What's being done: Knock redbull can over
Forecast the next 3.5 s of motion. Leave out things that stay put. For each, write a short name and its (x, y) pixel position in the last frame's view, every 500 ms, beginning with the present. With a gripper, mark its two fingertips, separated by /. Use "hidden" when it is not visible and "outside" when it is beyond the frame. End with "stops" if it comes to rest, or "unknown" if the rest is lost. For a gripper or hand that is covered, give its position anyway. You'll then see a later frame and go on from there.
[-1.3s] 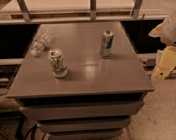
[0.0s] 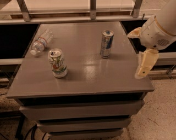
Red Bull can: (107, 44) (107, 44) (107, 44) (107, 44) (107, 44) (106, 44) (105, 40) (105, 36)
robot gripper: (128, 36)/(136, 77) (118, 45)/(126, 75) (109, 54)/(115, 72) (106, 54)/(111, 66) (104, 54)/(106, 60) (102, 52)/(103, 54) (101, 46)/(102, 49) (101, 43)/(102, 45)

